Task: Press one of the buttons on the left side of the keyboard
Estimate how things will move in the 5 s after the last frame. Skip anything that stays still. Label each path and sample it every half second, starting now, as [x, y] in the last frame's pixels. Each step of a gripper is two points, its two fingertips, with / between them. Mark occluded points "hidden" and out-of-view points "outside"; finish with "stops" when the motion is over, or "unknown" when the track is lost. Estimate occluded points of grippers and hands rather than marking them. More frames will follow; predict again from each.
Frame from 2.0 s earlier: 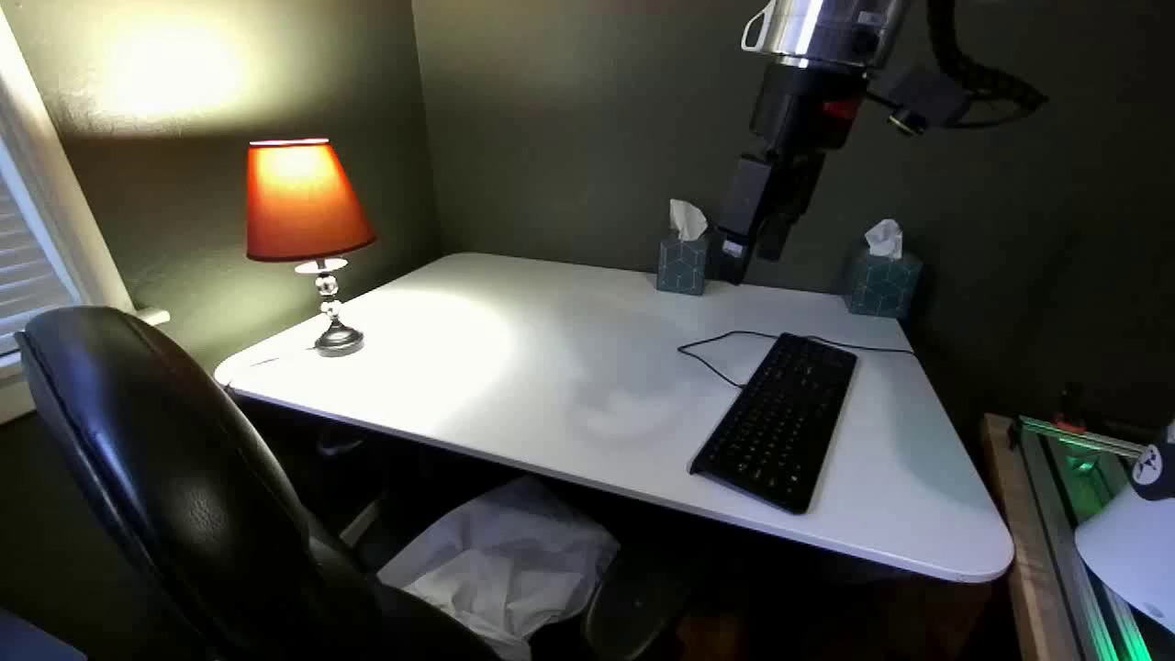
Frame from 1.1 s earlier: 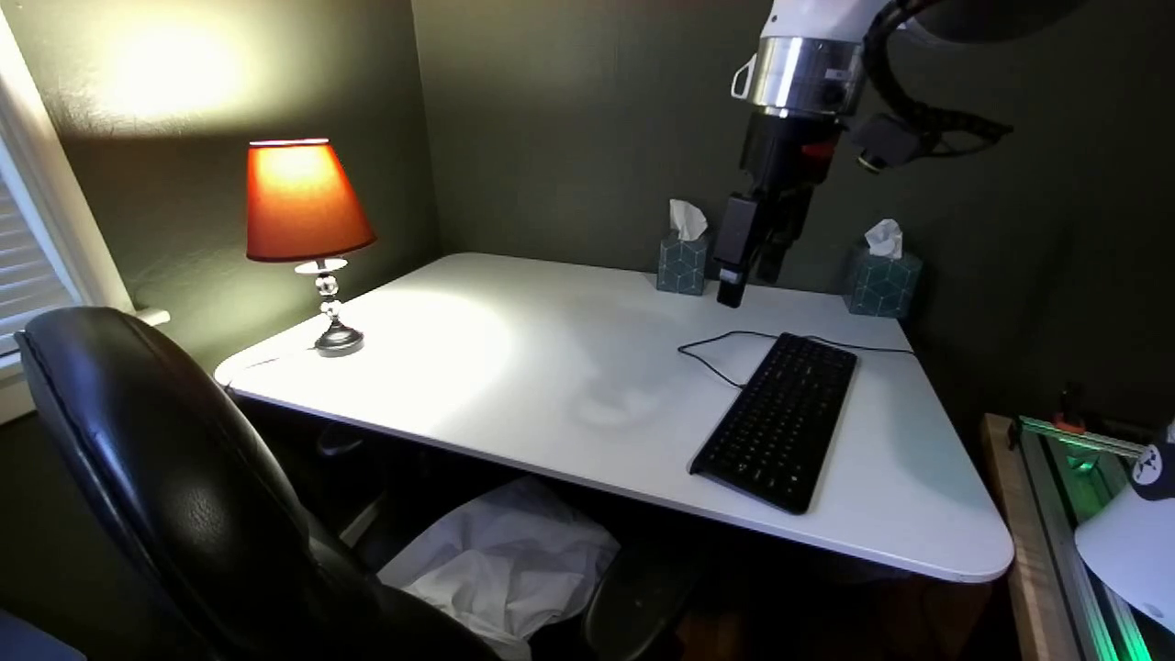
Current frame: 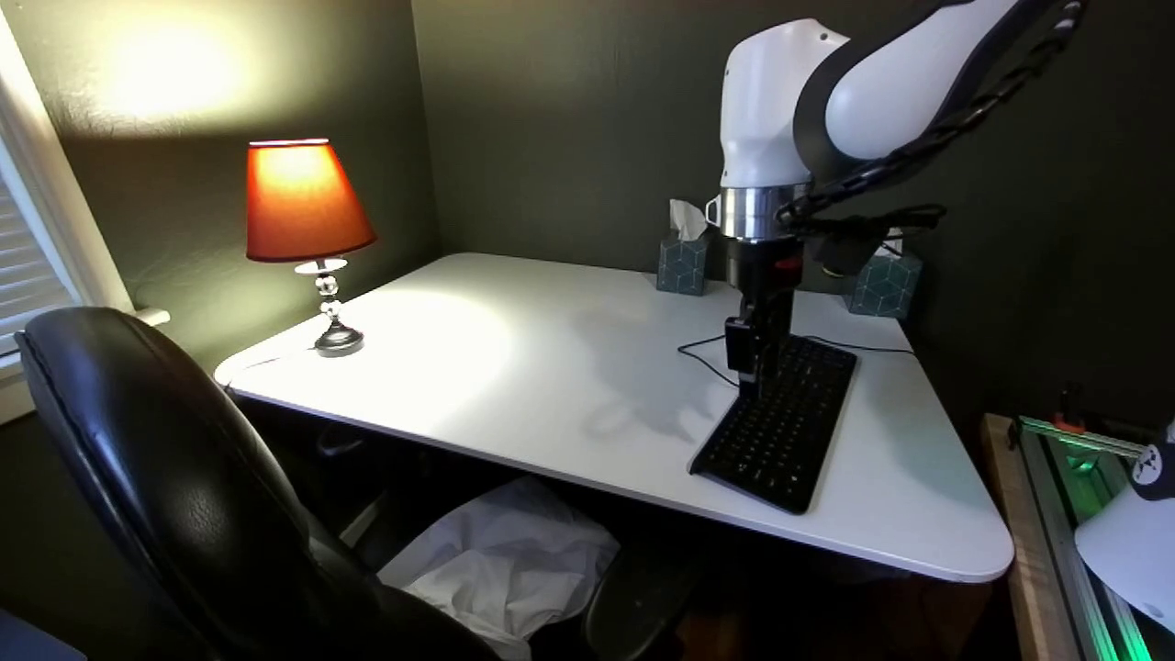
gripper: [768, 373]/[750, 396] [766, 409]/[762, 413] [764, 423]/[764, 423] [766, 435]/[766, 435] [772, 442]/[772, 443] [776, 446]/[775, 446] [774, 450]/[773, 450] [774, 453]/[774, 453] stops

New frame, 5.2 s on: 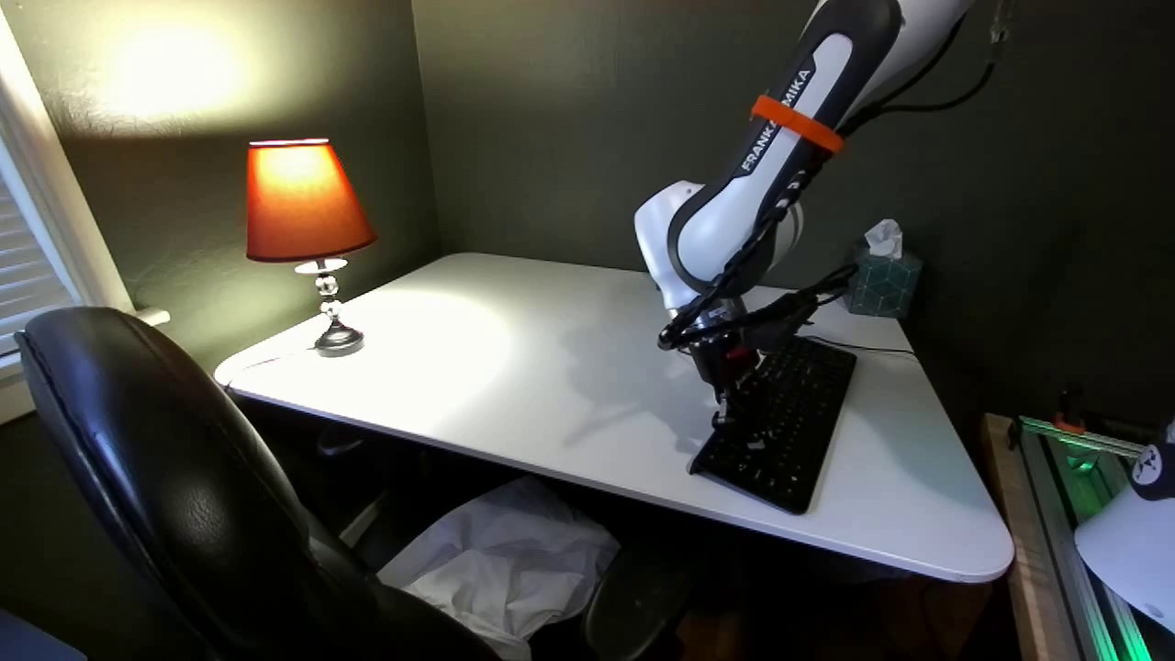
gripper: [769, 460]/[769, 460] [768, 460]/[768, 460] [768, 460]/[768, 461] [768, 460]/[768, 461] [767, 459]/[766, 459] [766, 453]/[764, 456] [769, 433]/[752, 457] [771, 412]/[745, 446] [774, 397]/[746, 431] [777, 380]/[748, 415] [783, 371]/[754, 405]

